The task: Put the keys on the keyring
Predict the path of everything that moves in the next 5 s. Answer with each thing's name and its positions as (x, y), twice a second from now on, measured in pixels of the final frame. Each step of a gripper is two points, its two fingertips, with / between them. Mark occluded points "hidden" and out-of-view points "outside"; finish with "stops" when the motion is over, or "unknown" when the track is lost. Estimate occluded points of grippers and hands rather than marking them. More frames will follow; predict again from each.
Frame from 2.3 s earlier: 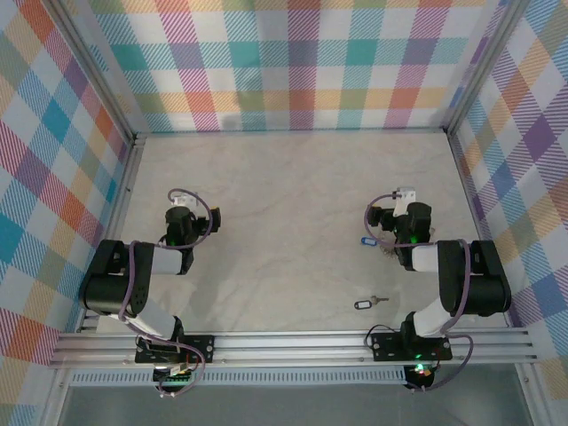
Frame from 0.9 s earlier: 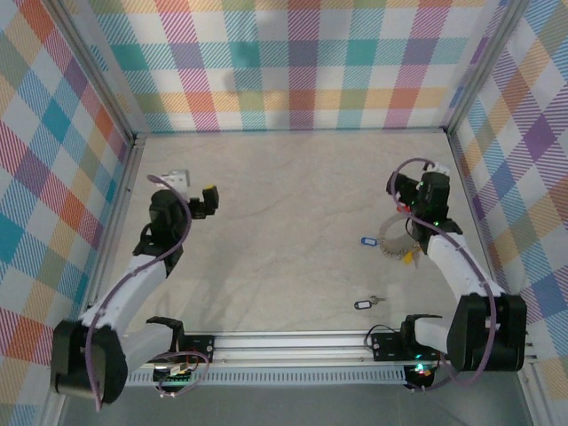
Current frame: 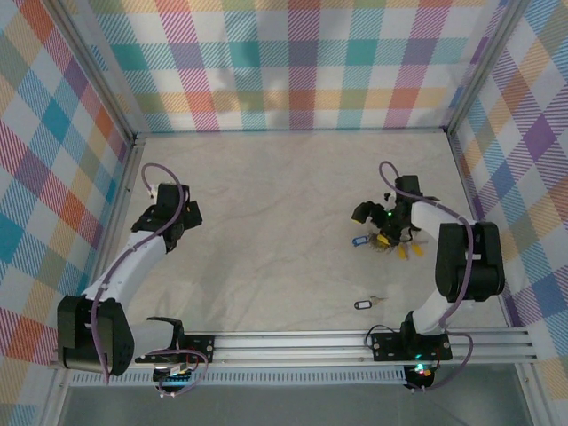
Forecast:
key with black tag: (369, 303) (369, 303) (369, 303) (369, 303) (369, 303) (369, 303) (369, 303) (361, 302) (348, 286) (341, 273) (341, 273)
large metal keyring with colored tags: (393, 231) (341, 231) (310, 231) stops
robot's left gripper: (155, 221)/(188, 211) (157, 225)/(190, 214) (164, 220)/(196, 211) (184, 215)/(215, 210) (187, 215)/(218, 211) (186, 214)/(217, 210) (182, 215)/(214, 210) stops
robot's right gripper: (354, 221)/(376, 237) (287, 233)/(311, 240) (275, 247)/(299, 242) (359, 257)/(386, 269) (364, 284)/(376, 297) (366, 288)/(378, 301) (365, 286)/(378, 301) (353, 284)/(367, 299) (329, 256)/(343, 271) (335, 260)/(348, 273) (330, 255)/(338, 263)

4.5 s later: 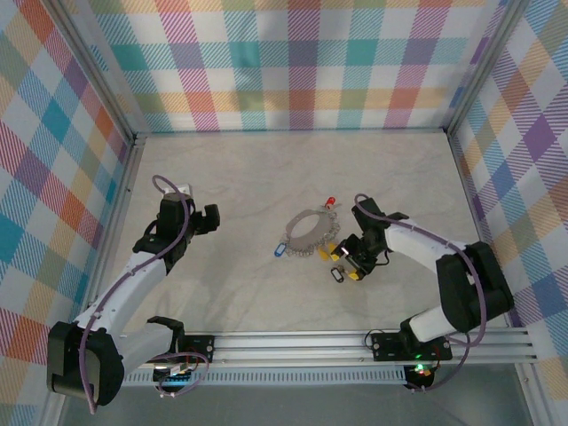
key with black tag: (341, 273) (341, 273) (341, 273) (342, 274) (344, 273) (344, 272) (344, 272) (344, 272) (335, 259) (326, 246) (315, 239)
robot's left gripper: (178, 215)/(210, 210) (178, 215)/(210, 210) (178, 215)/(211, 211) (177, 215)/(210, 211) (177, 216)/(210, 212) (177, 217)/(210, 213) (177, 217)/(210, 213) (176, 217)/(209, 212) (179, 216)/(212, 212) (231, 198)/(254, 210) (287, 219)/(287, 237)
robot's right gripper: (335, 260)/(348, 273) (330, 254)/(338, 263) (331, 263)/(340, 270) (335, 266)/(342, 271) (338, 267)/(340, 269) (333, 262)/(344, 270) (333, 265)/(343, 271) (338, 268)/(343, 270) (341, 265)/(341, 265) (334, 233)/(334, 233) (313, 228)/(314, 228)

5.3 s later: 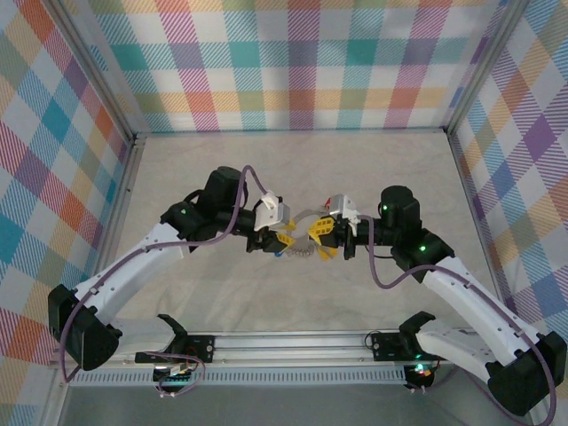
robot's left gripper: (295, 229)/(294, 242) (302, 236)/(301, 242) (305, 235)/(304, 240) (305, 237)/(305, 237) (305, 236)/(305, 237) (306, 235)/(306, 235) (306, 238)/(306, 238) (306, 239)/(306, 239) stops
robot's right gripper: (310, 231)/(310, 231) (308, 236)/(308, 236) (307, 235)/(307, 235) (306, 235)/(306, 234) (310, 244)/(310, 234) (309, 243)/(309, 236) (309, 241)/(310, 233) (309, 242)/(310, 236) (311, 249)/(312, 239) (311, 249)/(312, 239) (310, 243)/(310, 239)

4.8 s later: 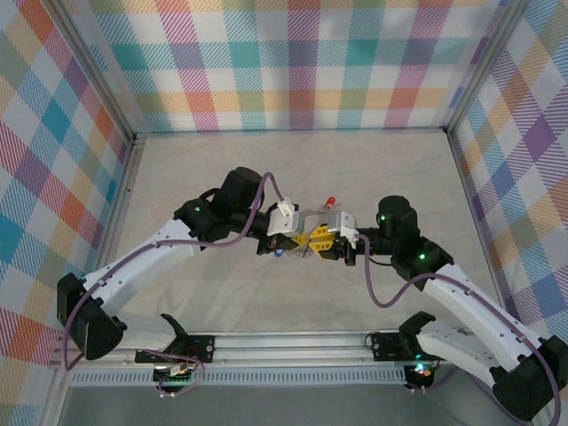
key with black tag: (305, 247) (308, 248) (309, 246) (310, 243) (299, 242) (269, 242) (255, 235) stops
robot's left gripper: (306, 242)/(306, 242) (307, 242)/(307, 242) (309, 236)/(309, 240) (309, 236)/(309, 236) (301, 229)/(301, 229) (267, 237)/(267, 237) (252, 231)/(252, 231) (248, 228)/(248, 228) stops
robot's right gripper: (310, 245)/(310, 238) (310, 241)/(310, 241) (312, 238)/(312, 238) (315, 244)/(318, 227) (333, 213)/(361, 196) (343, 225)/(355, 227) (325, 247)/(345, 242) (317, 253)/(344, 241) (328, 248)/(356, 237) (332, 242)/(359, 232) (327, 229)/(337, 223)

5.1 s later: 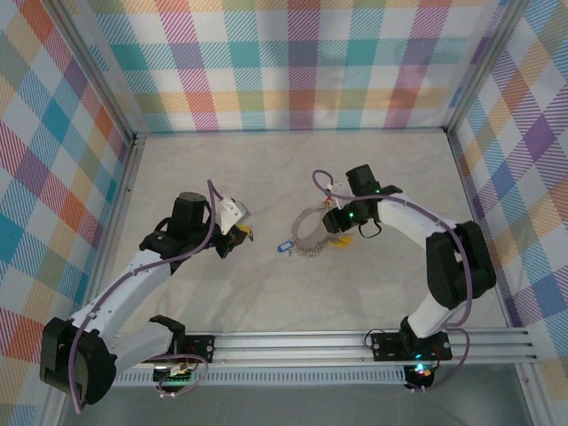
robot's right gripper: (326, 225)/(333, 221) (321, 238)/(334, 234) (318, 239)/(331, 236) (319, 238)/(333, 234) (319, 241)/(328, 239) (321, 247)/(327, 244) (319, 246)/(326, 242) (327, 240)/(332, 237) (329, 240)/(333, 237) (330, 239)/(331, 238) (319, 252)/(319, 252)

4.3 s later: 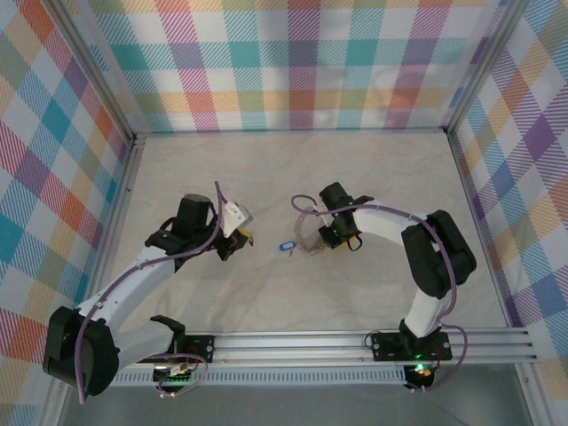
key with black tag: (251, 240) (253, 237) (256, 235) (257, 234) (257, 236) (262, 239) (264, 241) (264, 241) (263, 242) (260, 247) (247, 256)
large metal keyring with colored tags: (316, 229) (311, 233) (305, 237) stops
robot's left gripper: (248, 235)/(248, 235) (250, 234)/(250, 234) (251, 231)/(252, 231) (254, 229)/(254, 229) (254, 232)/(254, 232) (257, 234)/(257, 234) (262, 236)/(262, 236) (262, 236)/(263, 236) (260, 238)/(260, 239) (259, 244)/(259, 245) (242, 251)/(242, 251)
robot's right gripper: (329, 240)/(333, 237) (325, 246)/(326, 246) (311, 253)/(311, 253) (307, 255)/(307, 254) (313, 256)/(312, 252) (315, 248)/(315, 240) (322, 252)/(323, 243) (315, 245)/(318, 238) (315, 245)/(321, 246) (307, 242)/(313, 241) (318, 226)/(328, 219)

